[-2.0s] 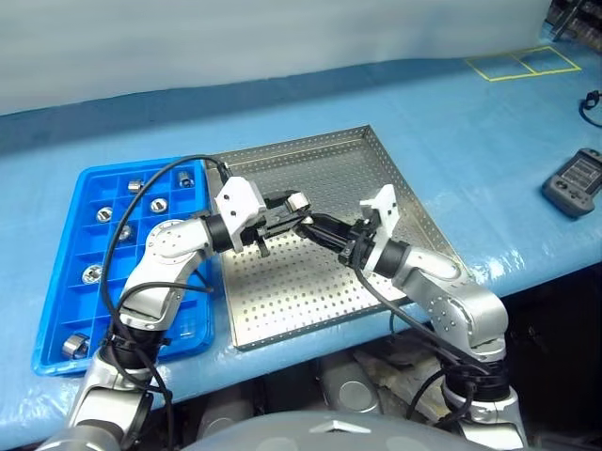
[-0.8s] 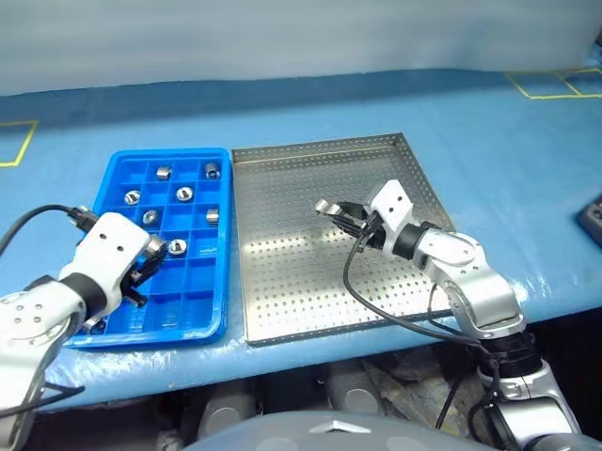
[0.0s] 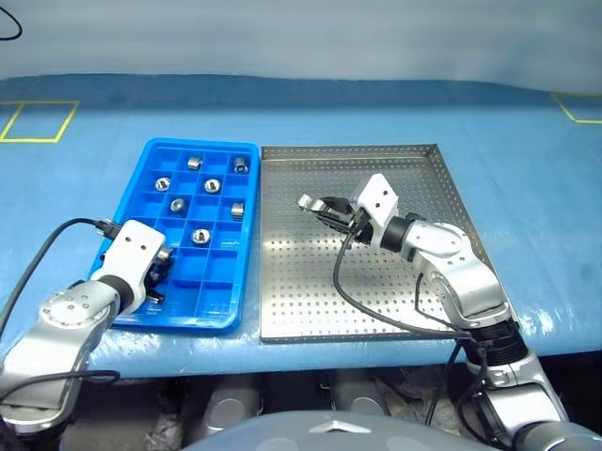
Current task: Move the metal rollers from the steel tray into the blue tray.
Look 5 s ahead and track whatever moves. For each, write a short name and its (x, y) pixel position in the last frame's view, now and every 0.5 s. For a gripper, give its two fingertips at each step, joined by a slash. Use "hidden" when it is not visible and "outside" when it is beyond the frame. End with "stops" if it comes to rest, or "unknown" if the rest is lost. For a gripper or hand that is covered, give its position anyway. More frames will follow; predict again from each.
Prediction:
metal roller: (306, 202) (309, 202) (313, 193) (306, 194) (300, 195) (302, 189) (303, 183) (296, 187) (287, 195) (289, 193) (288, 187)
metal roller: (318, 206) (321, 206) (326, 197) (328, 204) (328, 208) (330, 204) (331, 201) (326, 206) (317, 214) (317, 214) (304, 213)
left gripper: (162, 251)/(172, 260) (160, 253)/(174, 258) (214, 186)/(240, 203) (257, 191)/(275, 211) (284, 194)/(296, 215) (279, 191)/(290, 213) (274, 189)/(284, 211) (273, 186)/(284, 208) (274, 187)/(288, 205) (276, 191)/(292, 203) (277, 187)/(290, 196)
right gripper: (321, 198)/(313, 211) (324, 199)/(316, 211) (330, 191)/(319, 202) (335, 194)/(327, 207) (339, 195)/(332, 209) (343, 191)/(338, 203) (348, 187)/(344, 197) (343, 191)/(339, 201) (333, 199)/(330, 210) (334, 199)/(331, 210) (315, 210)/(311, 222)

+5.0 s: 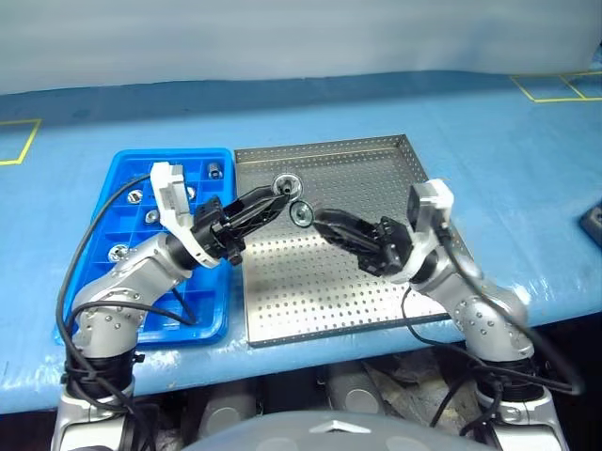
metal roller: hidden hidden hidden hidden hidden hidden (159, 263) (159, 263) (170, 256) (175, 254) hidden
metal roller: (288, 187) (287, 190) (275, 179) (230, 237) (199, 264) (190, 282) (181, 300) (179, 303) (187, 294) stops
metal roller: (304, 213) (306, 210) (318, 221) (327, 214) (316, 212) (310, 212) (305, 212) (270, 216) (233, 249) (235, 252) (236, 258)
left gripper: (277, 187)/(290, 196) (277, 192)/(290, 200) (266, 182)/(278, 191) (223, 235)/(233, 247) (191, 256)/(203, 271) (184, 261)/(202, 281) (177, 265)/(201, 292) (172, 248)/(202, 279) (159, 276)/(195, 304) (170, 273)/(207, 300) (207, 241)/(240, 271)
right gripper: (315, 210)/(311, 222) (314, 208)/(306, 222) (325, 219)/(316, 231) (334, 212)/(327, 226) (324, 211)/(319, 226) (319, 211)/(314, 226) (314, 211)/(309, 226) (280, 214)/(273, 229) (241, 244)/(236, 260) (247, 240)/(241, 255) (271, 207)/(262, 226)

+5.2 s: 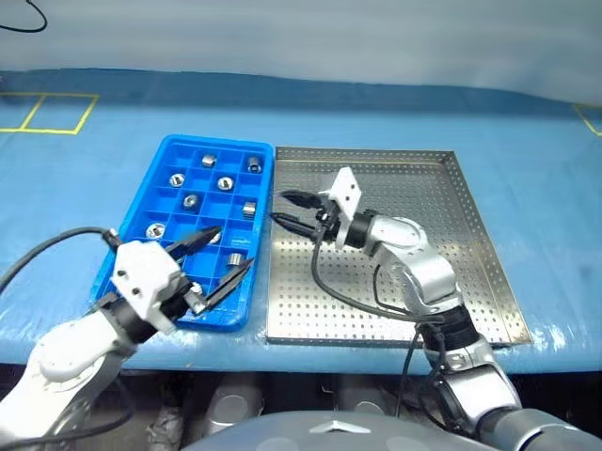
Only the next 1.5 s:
metal roller: (191, 292) (179, 303) hidden hidden
metal roller: (236, 260) hidden (213, 273) (213, 273)
left gripper: (222, 227)/(253, 259) (255, 201)/(282, 226) (264, 199)/(289, 223) (265, 199)/(290, 224)
right gripper: (280, 194)/(270, 215) (347, 194)/(332, 211) (360, 196)/(340, 218) (365, 190)/(338, 219)

